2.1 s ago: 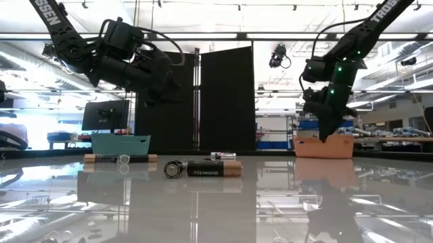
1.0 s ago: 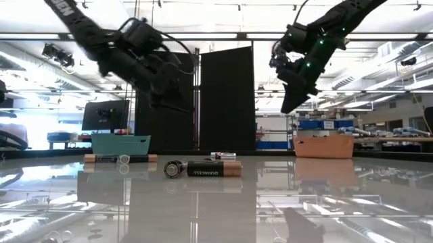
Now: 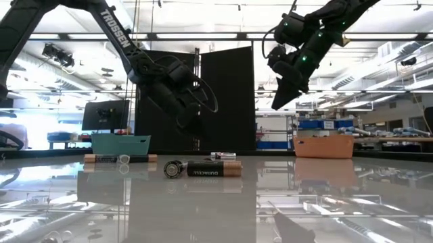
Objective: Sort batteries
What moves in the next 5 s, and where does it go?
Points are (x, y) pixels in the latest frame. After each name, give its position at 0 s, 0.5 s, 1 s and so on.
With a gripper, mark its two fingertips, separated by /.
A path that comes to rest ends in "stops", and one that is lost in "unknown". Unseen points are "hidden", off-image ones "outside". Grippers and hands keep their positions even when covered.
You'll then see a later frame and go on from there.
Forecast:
silver battery: (220, 155) (220, 155) (220, 155) (220, 155) (220, 155) (220, 155) (220, 155) (221, 143) (221, 122) (223, 74) (221, 26)
robot's left gripper: (208, 141)/(211, 141) (214, 148)/(216, 147) (212, 149)/(214, 149) (208, 148)/(210, 149) (208, 151)/(210, 151) (212, 155)/(213, 156) (214, 155)/(215, 156) (211, 153)/(212, 154) (217, 122)/(217, 122) (222, 78)/(223, 77) (222, 33)/(221, 31)
robot's right gripper: (273, 108)/(275, 109) (271, 107)/(273, 108) (271, 107)/(273, 108) (271, 107)/(273, 108) (271, 107)/(273, 108) (270, 106)/(272, 107) (270, 106)/(272, 107) (271, 106)/(272, 107) (277, 90)/(278, 91) (265, 74)/(265, 76) (233, 25)/(234, 33)

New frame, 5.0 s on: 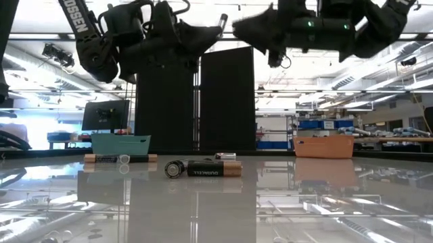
silver battery: (221, 26) (224, 23) (229, 21) (234, 20) (270, 24) (374, 59) hidden hidden hidden hidden hidden
robot's left gripper: (222, 33)/(221, 31) (226, 32)/(225, 29) (230, 27)/(229, 25) (235, 28)/(235, 24) (237, 46)/(236, 38) (235, 63)/(235, 58) (233, 73)/(234, 68) (233, 75)/(234, 70) (232, 78)/(233, 74) (229, 80)/(230, 77) (194, 98)/(194, 94)
robot's right gripper: (233, 25)/(234, 33) (229, 1)/(230, 14) (228, 7)/(229, 14) (229, 10)/(229, 14) (251, 10)/(252, 13) (349, 64)/(349, 69) outside outside outside outside (411, 84)/(404, 88)

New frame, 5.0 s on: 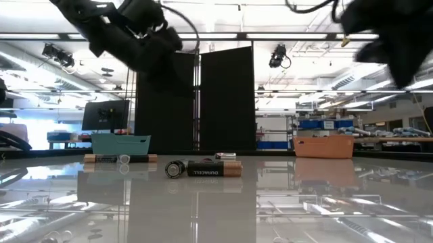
black and copper battery: (101, 159) (101, 159) (101, 159) (101, 159) (101, 159) (89, 155) (136, 112) (208, 55) (240, 36) (251, 36) (251, 39)
robot's left gripper: (194, 98)/(194, 94) (138, 131)/(138, 129) (92, 131)/(90, 130) (96, 147)/(95, 147) (91, 162)/(90, 163) (89, 164)/(89, 164) (125, 118)/(124, 118) (210, 59)/(210, 57) (242, 42)/(242, 40) (254, 45)/(254, 43) (252, 52)/(254, 48)
robot's right gripper: (411, 84)/(404, 88) (286, 90)/(286, 90) (285, 99)/(284, 100) (283, 98)/(282, 98) (282, 97)/(282, 97) (279, 95)/(279, 95) (278, 103)/(278, 103) (260, 64)/(260, 65) (250, 29)/(250, 37) (250, 25)/(250, 33) (250, 31)/(250, 34)

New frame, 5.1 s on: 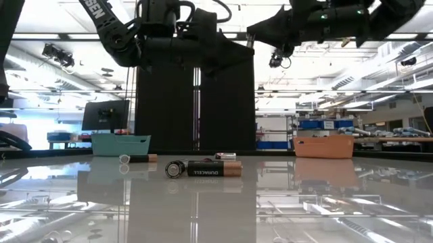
black and copper battery: (251, 40) (277, 91) (314, 134) hidden hidden hidden hidden hidden hidden hidden hidden
silver battery: (226, 156) (226, 156) (226, 156) (226, 156) (226, 156) (226, 156) (226, 156) (226, 156) (229, 146) (240, 98) (243, 72)
small red-tipped battery: (225, 155) (225, 155) (225, 155) (225, 155) (225, 155) (225, 155) (225, 155) (228, 155) (235, 156) (245, 155) (255, 155)
robot's left gripper: (251, 57)/(254, 52) (247, 79)/(251, 76) (246, 82)/(250, 78) (245, 87)/(249, 84) (235, 100)/(239, 97) (215, 128)/(218, 127) (215, 150)/(219, 150) (220, 160)/(225, 161) (220, 159)/(221, 159) (239, 89)/(239, 87) (241, 73)/(241, 71)
robot's right gripper: (248, 32)/(248, 34) (270, 86)/(272, 86) (308, 133)/(310, 132) (313, 154)/(315, 153) (308, 129)/(313, 128) (296, 105)/(296, 105) (288, 104)/(289, 104) (288, 104)/(289, 104) (289, 104)/(289, 105) (266, 79)/(266, 81) (259, 51)/(259, 58)

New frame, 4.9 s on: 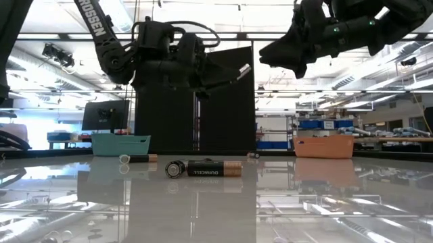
silver battery: (242, 74) (250, 67) (251, 67) (253, 68) (268, 60) (401, 59) hidden hidden hidden hidden hidden
small red-tipped battery: (253, 155) (263, 155) (273, 155) (283, 155) (294, 155) (301, 155) stops
robot's left gripper: (240, 76)/(240, 74) (250, 68)/(249, 65) (251, 68)/(251, 65) (251, 70)/(251, 67) (247, 84)/(248, 76) (245, 87)/(246, 80) (245, 87)/(245, 80) (244, 89)/(245, 82) (246, 87)/(246, 82) (214, 86)/(213, 81) (192, 72)/(190, 66)
robot's right gripper: (259, 53)/(260, 60) (255, 52)/(256, 62) (252, 56)/(252, 63) (252, 60)/(252, 63) (268, 50)/(268, 54) outside/(432, 54) outside outside outside (321, 68)/(314, 81) (249, 101)/(245, 114)

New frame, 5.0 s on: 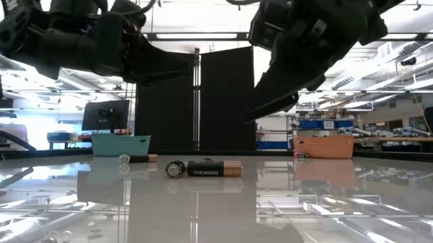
black and copper Duracell battery: (214, 169) (214, 169) (214, 169) (214, 169) (214, 169) (214, 169) (214, 169) (214, 170) (231, 64) (233, 35) (233, 36)
robot's left gripper: (192, 72)/(190, 66) (185, 65)/(183, 57) (182, 63)/(179, 54) (182, 65)/(180, 56) (181, 65)/(180, 57) (181, 66)/(180, 58) (181, 66)/(180, 58) (181, 66)/(180, 57) (184, 60)/(180, 48) (225, 39)/(221, 10) (237, 40)/(238, 24)
robot's right gripper: (249, 101)/(245, 114) (224, 116)/(224, 126) (237, 112)/(233, 123) (226, 117)/(224, 128) (225, 133)/(226, 139) (227, 164)/(227, 165) (235, 175)/(234, 175) (239, 176)/(238, 177) (258, 69)/(256, 73) (247, 35)/(247, 39) (248, 37)/(247, 41)

